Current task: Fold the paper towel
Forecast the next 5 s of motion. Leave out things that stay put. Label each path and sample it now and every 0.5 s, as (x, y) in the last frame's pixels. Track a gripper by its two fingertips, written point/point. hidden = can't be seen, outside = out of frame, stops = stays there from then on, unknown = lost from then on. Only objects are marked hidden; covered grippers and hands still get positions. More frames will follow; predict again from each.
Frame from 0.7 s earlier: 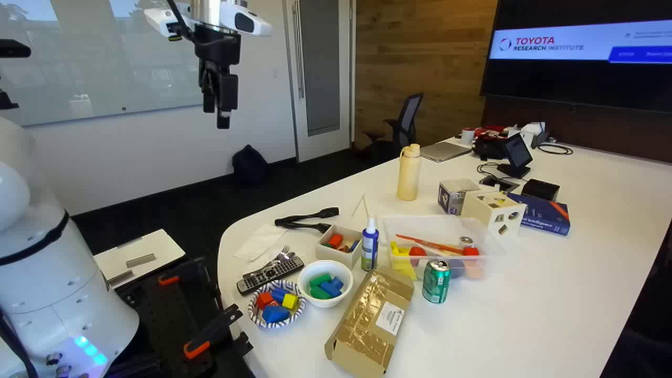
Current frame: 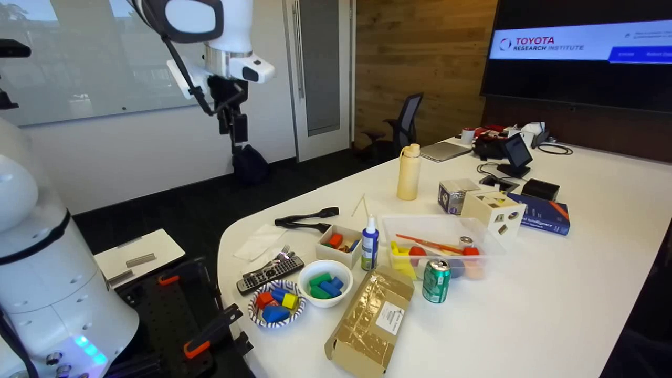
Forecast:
gripper: (238, 153)/(226, 135) (226, 202)/(218, 183) (221, 230)/(219, 212) (234, 253)/(234, 235) (240, 259)/(241, 241) (242, 262)/(243, 245) (245, 260)/(245, 252) (250, 255)/(250, 255) (249, 248)/(249, 247) (245, 239)/(245, 239) (243, 239)/(243, 239)

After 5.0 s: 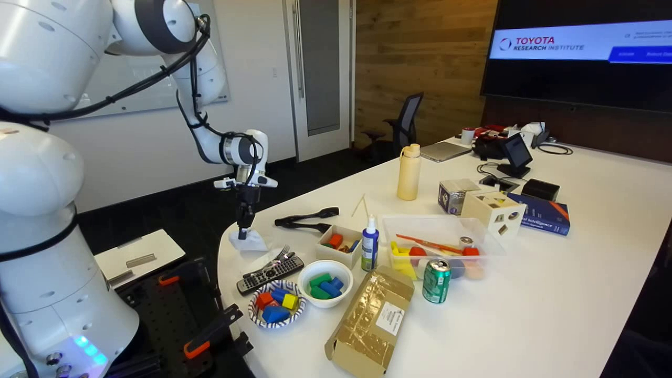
gripper: (243, 239)/(243, 239) (245, 239)/(245, 239) (250, 233)/(250, 232) (256, 234)/(249, 231) (264, 225)/(253, 221) (274, 224)/(265, 219) (269, 234)/(262, 229) (266, 239)/(259, 234) (264, 244)/(257, 239) (259, 251)/(255, 246) (259, 242)/(255, 236)

